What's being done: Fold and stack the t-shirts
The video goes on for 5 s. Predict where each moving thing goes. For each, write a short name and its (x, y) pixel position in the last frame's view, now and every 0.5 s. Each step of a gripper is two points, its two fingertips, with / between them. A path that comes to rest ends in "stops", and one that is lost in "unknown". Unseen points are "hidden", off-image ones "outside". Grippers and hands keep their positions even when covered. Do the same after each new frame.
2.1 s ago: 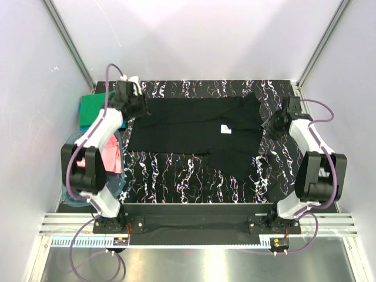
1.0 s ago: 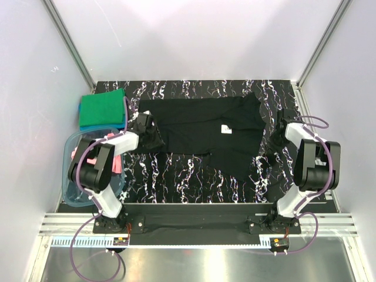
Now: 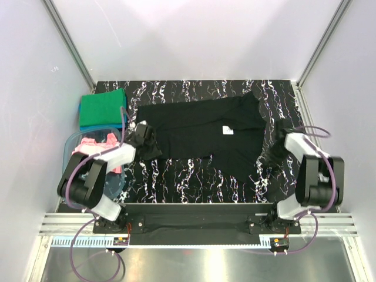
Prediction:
black t-shirt: (204, 133) (205, 137) (206, 137) (206, 137) (206, 138) (211, 140) (213, 141) (213, 141) (213, 140) (210, 136) (210, 133)
left gripper: (162, 153)/(152, 159) (154, 145)/(144, 151) (149, 140)/(140, 147) (148, 138)/(141, 144) (147, 136)/(143, 140) (152, 136)/(148, 140) (154, 136)/(150, 139) (154, 132)/(151, 135) (151, 107)/(149, 109) (148, 87)/(147, 89) (151, 77)/(149, 80)
right gripper: (264, 159)/(271, 165) (269, 133)/(276, 143) (264, 122)/(269, 134) (263, 120)/(266, 128) (264, 120)/(265, 123) (272, 122)/(274, 125) (274, 122)/(276, 126) (274, 122)/(276, 125) (271, 112)/(273, 114) (273, 88)/(274, 91) (269, 81)/(270, 83)

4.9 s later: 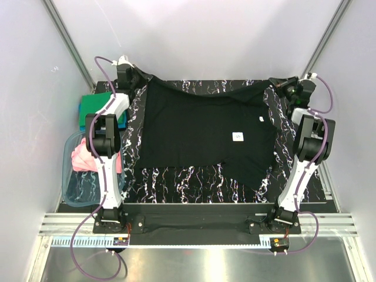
left gripper: (151, 77)/(149, 79) (151, 79)/(149, 82) (147, 94)/(146, 96) (147, 107)/(146, 108) (146, 112)/(144, 114) (145, 115)/(143, 117) (147, 116)/(144, 118) (163, 111)/(158, 113) (197, 116)/(189, 118) (212, 122)/(203, 124) (196, 122)/(186, 125)
right gripper: (269, 79)/(270, 82) (270, 89)/(271, 91) (270, 100)/(272, 102) (267, 111)/(269, 113) (268, 110)/(269, 113) (269, 118)/(271, 120) (270, 125)/(272, 127) (269, 114)/(273, 120) (264, 112)/(270, 119) (255, 118)/(261, 126) (242, 123)/(249, 133)

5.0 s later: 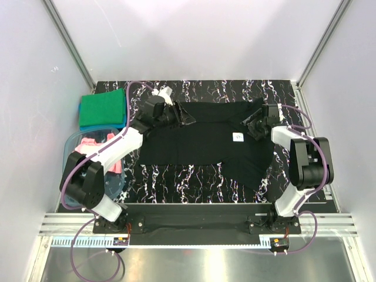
left gripper: (196, 122)/(186, 125) (194, 123)/(185, 126) (192, 125)/(182, 128) (177, 113)/(168, 117) (172, 109)/(163, 113) (171, 108)/(162, 113) (170, 107)/(161, 112) (169, 107)/(160, 112) stops
right gripper: (242, 123)/(248, 133) (245, 125)/(248, 131) (246, 125)/(248, 130) (260, 110)/(263, 115) (264, 104)/(268, 110) (264, 101)/(268, 107) (267, 107)/(270, 110) (271, 108)/(274, 112) (273, 101)/(276, 107) stops

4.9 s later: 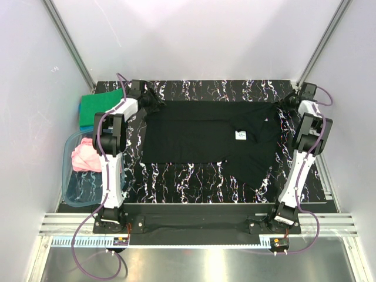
left gripper: (167, 105)/(159, 111) (165, 98)/(156, 103) (198, 120)/(188, 122) (208, 128)/(198, 129) (209, 129)/(198, 130) (210, 132)/(199, 133) (217, 134)/(207, 135) (235, 132)/(228, 134) (239, 134)/(233, 136) stops
right gripper: (276, 103)/(277, 105) (279, 101)/(284, 110) (260, 127)/(268, 135) (256, 131)/(264, 140) (262, 122)/(269, 131) (260, 114)/(267, 120) (257, 109)/(264, 115) (253, 110)/(260, 114) (249, 109)/(257, 114) stops

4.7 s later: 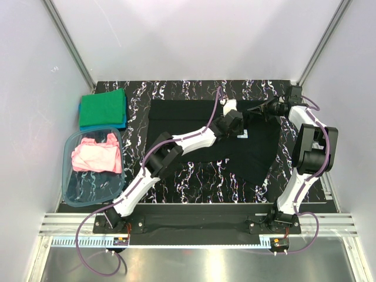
left gripper: (243, 133)/(237, 136) (239, 133)/(235, 135) (236, 131)/(233, 133) (236, 127)/(233, 129) (232, 128)/(226, 129) (219, 128)/(209, 130) (188, 111)/(178, 116) (182, 110)/(171, 114) (179, 109)/(168, 113) (176, 110)/(165, 114) (172, 114)/(162, 118)
right gripper: (247, 109)/(256, 114) (250, 110)/(256, 113) (251, 111)/(256, 114) (256, 117)/(260, 119) (259, 123)/(264, 126) (260, 128)/(266, 133) (265, 130)/(271, 135) (267, 127)/(272, 133) (263, 130)/(269, 135) (263, 132)/(269, 137) (266, 132)/(272, 137)

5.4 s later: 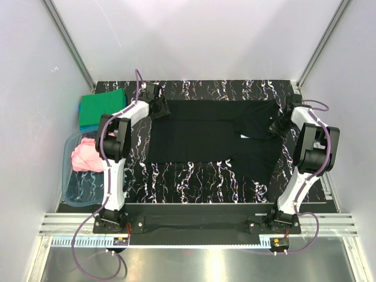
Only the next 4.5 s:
left gripper: (170, 113)/(160, 118) (169, 112)/(159, 117) (168, 111)/(158, 116) (168, 110)/(158, 115) (170, 104)/(161, 109) (172, 97)/(163, 104) (170, 98)/(162, 104) (164, 97)/(156, 103) (162, 121)/(153, 125) (161, 146)/(151, 150)
right gripper: (269, 131)/(274, 136) (269, 124)/(274, 129) (269, 117)/(275, 123) (270, 110)/(275, 116) (273, 107)/(278, 112) (277, 104)/(281, 109) (278, 105)/(282, 109) (280, 102)/(284, 111) (280, 127)/(287, 138) (269, 156)/(276, 168)

